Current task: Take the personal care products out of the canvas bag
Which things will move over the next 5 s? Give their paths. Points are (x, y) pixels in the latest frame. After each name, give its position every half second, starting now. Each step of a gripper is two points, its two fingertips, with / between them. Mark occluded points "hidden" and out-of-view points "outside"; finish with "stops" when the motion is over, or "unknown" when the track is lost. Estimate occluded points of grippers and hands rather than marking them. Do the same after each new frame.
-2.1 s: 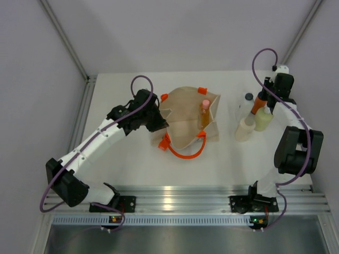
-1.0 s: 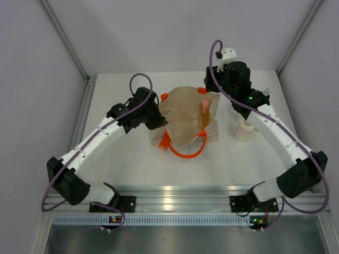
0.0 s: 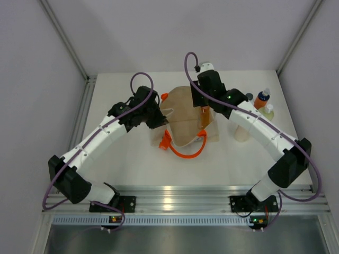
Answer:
amber bottle with pink cap: (204, 114) (205, 114) (207, 114) (208, 115) (208, 115) (208, 115) (208, 115) (209, 114) (209, 113) (206, 111) (202, 106)
robot's left gripper: (167, 122)/(167, 122) (167, 122)/(167, 122) (167, 122)/(167, 122) (167, 122)/(167, 122) (166, 121)/(166, 121) (166, 121)/(166, 121) (166, 121)/(166, 121) (166, 121)/(166, 121) (165, 122)/(167, 120) (160, 126)/(171, 118) (156, 126)/(171, 115)
robot's right gripper: (195, 99)/(205, 96) (198, 100)/(208, 97) (200, 102)/(210, 99) (201, 105)/(212, 101) (202, 104)/(211, 102) (205, 104)/(212, 103) (205, 104)/(211, 103) (205, 105)/(211, 104) (203, 103)/(209, 101) (201, 99)/(206, 97) (200, 89)/(206, 86)

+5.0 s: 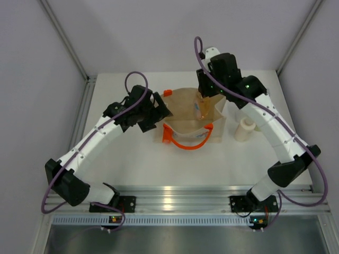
amber bottle with pink cap: (202, 106) (212, 100) (223, 99) (241, 109) (251, 130) (255, 142) (264, 138) (262, 131) stops
robot's left gripper: (156, 126)/(171, 115) (154, 120)/(170, 109) (146, 113)/(163, 104) (138, 107)/(156, 99) (120, 98)/(141, 90) (115, 100)/(137, 93) (110, 107)/(132, 102) (107, 106)/(131, 102) (108, 106)/(131, 102) (106, 99)/(130, 95) (103, 102)/(126, 96)
robot's right gripper: (200, 89)/(206, 86) (212, 78)/(219, 76) (225, 75)/(232, 73) (251, 78)/(259, 76) (252, 112)/(260, 111) (260, 123)/(267, 124) (274, 120)/(280, 123) (270, 113)/(276, 114) (267, 107)/(283, 110) (267, 95)/(291, 98) (273, 110)/(301, 114)

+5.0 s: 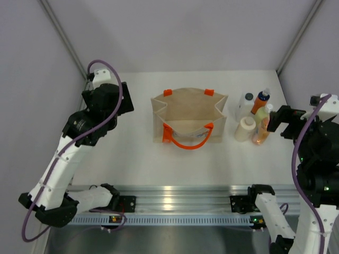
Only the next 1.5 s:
robot's left gripper: (102, 105)/(125, 99) (87, 125)/(111, 118) (93, 121)/(115, 113) (92, 126)/(114, 116)
robot's right gripper: (273, 112)/(301, 116) (272, 132)/(300, 137) (272, 133)/(301, 135) (270, 133)/(298, 135)

